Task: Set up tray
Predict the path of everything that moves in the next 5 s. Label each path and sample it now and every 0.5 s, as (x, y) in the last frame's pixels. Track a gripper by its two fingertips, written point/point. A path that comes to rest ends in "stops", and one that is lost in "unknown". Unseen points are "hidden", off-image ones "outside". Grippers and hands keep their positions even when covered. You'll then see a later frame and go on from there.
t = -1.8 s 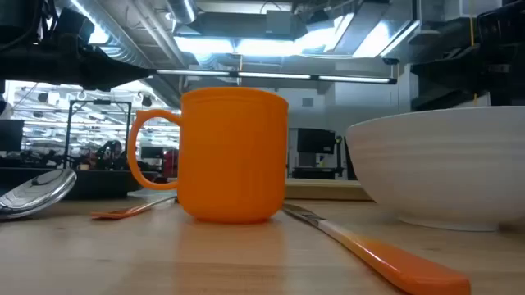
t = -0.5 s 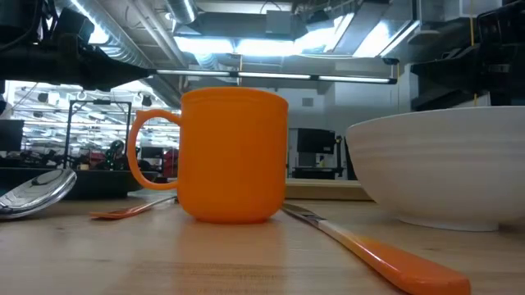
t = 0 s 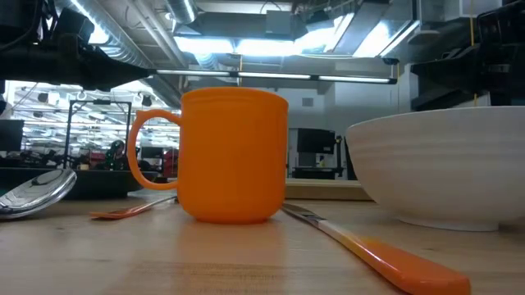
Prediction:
robot's left gripper: (147, 74)/(147, 74) (147, 74)/(147, 74) (147, 74)/(147, 74) (147, 74)/(147, 74) (147, 74)/(147, 74) (145, 68)/(145, 68) (148, 74)/(148, 74) (165, 79)/(165, 79) (181, 74)/(181, 74) (194, 73)/(194, 73) (188, 59)/(188, 59)
robot's right gripper: (413, 67)/(411, 67) (413, 67)/(411, 67) (413, 67)/(411, 67) (413, 67)/(411, 67) (413, 67)/(411, 67) (413, 65)/(411, 66) (414, 47)/(414, 48) (390, 55)/(390, 55) (376, 59)/(375, 59) (376, 56)/(375, 56) (376, 52)/(375, 53)

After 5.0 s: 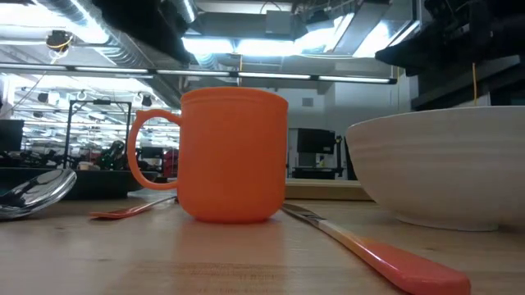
robot's left gripper: (188, 59)/(188, 59) (198, 40)/(198, 39) outside outside outside outside outside (270, 14)/outside (232, 78)/(225, 61) (236, 103)/(231, 90) (250, 121)/(252, 107)

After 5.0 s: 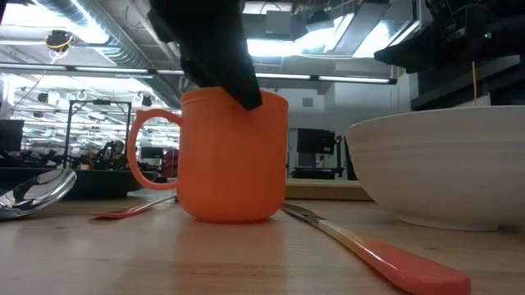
orange mug: (228, 154) (228, 154) (229, 154) (227, 125) (213, 78) (211, 69) (223, 85) (234, 110) (235, 124) (243, 129) (240, 151)
robot's left gripper: (250, 121)/(252, 107) (245, 120)/(244, 110) (244, 118)/(242, 113) (228, 89)/(228, 89) (199, 32)/(198, 32) (198, 30)/(198, 30) (210, 62)/(210, 62) (232, 94)/(232, 94) (231, 110)/(231, 110) (240, 119)/(240, 119) (237, 140)/(237, 140)

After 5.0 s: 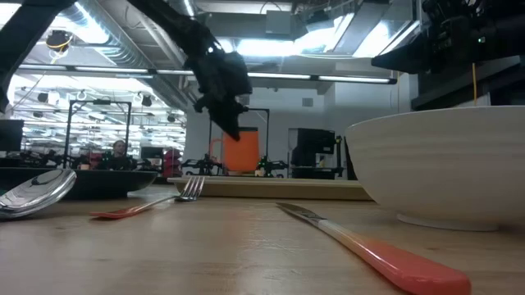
orange mug: (240, 151) (240, 160) (240, 162) (241, 164) stops
robot's left gripper: (237, 140)/(237, 140) (239, 150)/(239, 150) (239, 151)/(239, 151) (239, 153)/(239, 153) (240, 153)/(240, 153) (243, 153)/(242, 153) (244, 152)/(242, 152) (246, 144)/(244, 144) (248, 121)/(246, 122) (247, 60)/(247, 60) (234, 84)/(234, 84)
robot's right gripper: (371, 60)/(371, 60) (371, 62)/(370, 62) (371, 62)/(370, 62) (371, 63)/(370, 63) (371, 66)/(371, 66) (371, 66)/(371, 67) (371, 66)/(371, 67) (372, 68)/(371, 68) (372, 69)/(371, 69) (372, 70)/(372, 70) (375, 80)/(375, 80)

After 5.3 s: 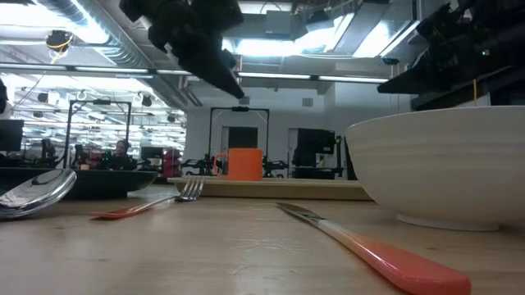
robot's left gripper: (241, 95)/(241, 95) (264, 48)/(264, 48) (263, 45)/(262, 44) (263, 45)/(262, 45) (262, 45)/(262, 45) (258, 49)/(258, 49) (237, 20)/(237, 20) outside outside stops
robot's right gripper: (378, 88)/(377, 88) (380, 83)/(380, 83) (404, 95)/(404, 95) (463, 84)/(462, 85) outside (509, 84)/(508, 87) (484, 83)/(482, 89) (481, 98)/(482, 106) (485, 126)/(489, 133) (479, 126)/(485, 134) (487, 152)/(493, 158)

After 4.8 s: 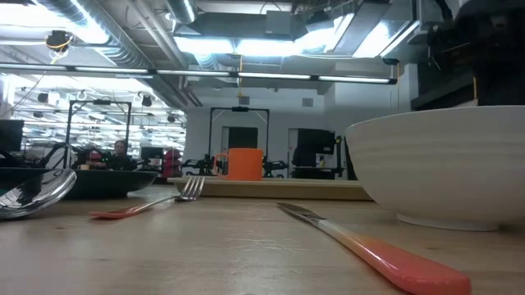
white bowl: (451, 165) (454, 165) (454, 165) (459, 162) (480, 141) (475, 99) (423, 59) (387, 84) (379, 89) stops
robot's left gripper: outside outside outside outside outside outside outside outside/(276, 0) (347, 9)/(339, 16) (345, 32)/(338, 37) (330, 54)/(323, 58)
robot's right gripper: (485, 142)/(491, 149) (492, 152)/(498, 159) (491, 152)/(497, 158) (490, 152)/(498, 158) (502, 156)/(503, 157) (495, 129)/(496, 130) (420, 86)/(421, 87) (394, 107)/(395, 108) (395, 113)/(395, 114) (393, 113)/(394, 114) (387, 110)/(388, 111)

